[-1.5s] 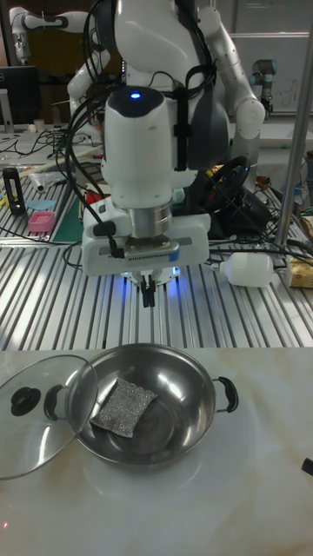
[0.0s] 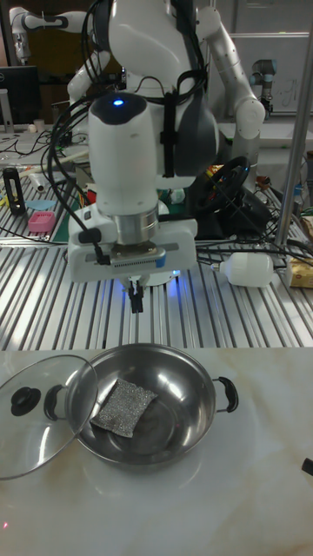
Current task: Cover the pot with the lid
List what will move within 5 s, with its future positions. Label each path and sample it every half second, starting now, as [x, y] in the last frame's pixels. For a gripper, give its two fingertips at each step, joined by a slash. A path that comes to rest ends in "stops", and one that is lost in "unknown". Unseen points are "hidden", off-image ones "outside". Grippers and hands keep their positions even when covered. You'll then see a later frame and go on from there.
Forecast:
robot gripper: [134, 312]/[141, 312] [109, 324]/[115, 324] [84, 337]/[90, 336] [88, 336]/[94, 335] [93, 335]/[100, 334] [98, 329]/[104, 329] [98, 313]/[105, 312] [97, 316]/[104, 315] [96, 318]/[103, 318] [95, 320]/[102, 320] [94, 320]/[101, 320]

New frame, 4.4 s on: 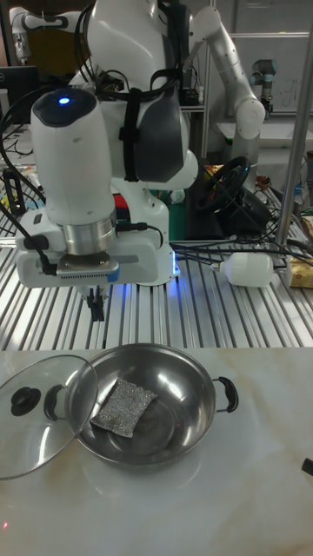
robot gripper: [95, 320]/[102, 320] [94, 320]/[101, 320] [94, 320]/[101, 320] [90, 322]/[96, 322] [79, 326]/[86, 326] [68, 330]/[75, 330] [59, 334]/[66, 334] [44, 344]/[50, 344] [24, 357]/[31, 357] [18, 365]/[25, 365] [16, 373]/[23, 372]

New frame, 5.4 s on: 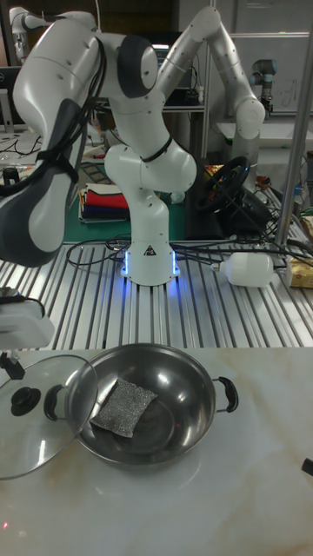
robot gripper: [15, 379]/[21, 377] [10, 380]/[17, 379] [6, 382]/[13, 380] [2, 384]/[8, 382] [7, 386]/[13, 385] [8, 389]/[19, 385] [4, 390]/[26, 384] [0, 392]/[34, 383] [0, 393]/[36, 383] [0, 395]/[38, 384] [0, 398]/[41, 388]

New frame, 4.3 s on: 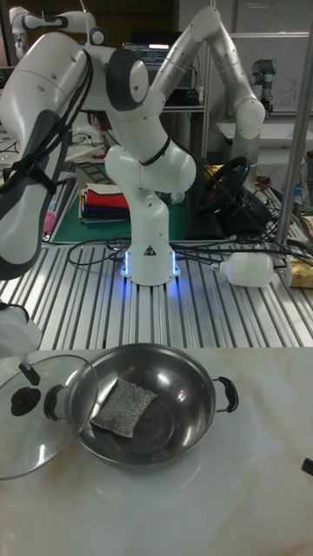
robot gripper: [0, 393]/[37, 383] [0, 397]/[40, 387] [0, 400]/[43, 390] [0, 401]/[43, 391] [0, 402]/[44, 392] [0, 404]/[45, 394] [0, 406]/[46, 396] [1, 406]/[46, 396] [1, 406]/[47, 395] [3, 406]/[46, 395] [8, 404]/[42, 395]

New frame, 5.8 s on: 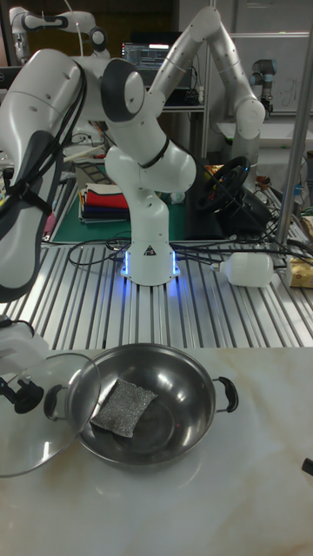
glass lid with black knob: [34, 414] [45, 404] [58, 400] [72, 397] [86, 395] [88, 395] [87, 395] [88, 394] [98, 391] [118, 389] [144, 388]
robot gripper: [16, 402]/[36, 396] [26, 390]/[46, 385] [41, 385]/[62, 380] [58, 381]/[78, 377] [74, 377]/[95, 374] [76, 377]/[97, 375] [75, 377]/[97, 375] [76, 377]/[98, 376] [87, 375]/[109, 373] [107, 372]/[129, 371] [133, 368]/[155, 369]

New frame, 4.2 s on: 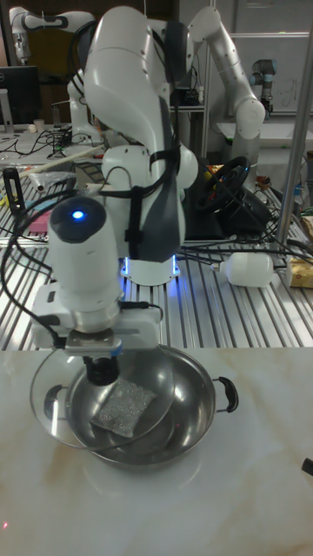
glass lid with black knob: [102, 390] [128, 389] [154, 387] [155, 390] [150, 393] [147, 395] [145, 395] [143, 395] [141, 396] [139, 398] [140, 399]
robot gripper: [91, 374]/[113, 372] [117, 370]/[139, 370] [143, 367]/[165, 368] [144, 368]/[167, 370] [139, 371]/[162, 373] [136, 373]/[159, 375] [134, 374]/[157, 375] [132, 374]/[155, 375] [130, 375]/[153, 377] [128, 377]/[151, 378] [128, 378]/[151, 380]

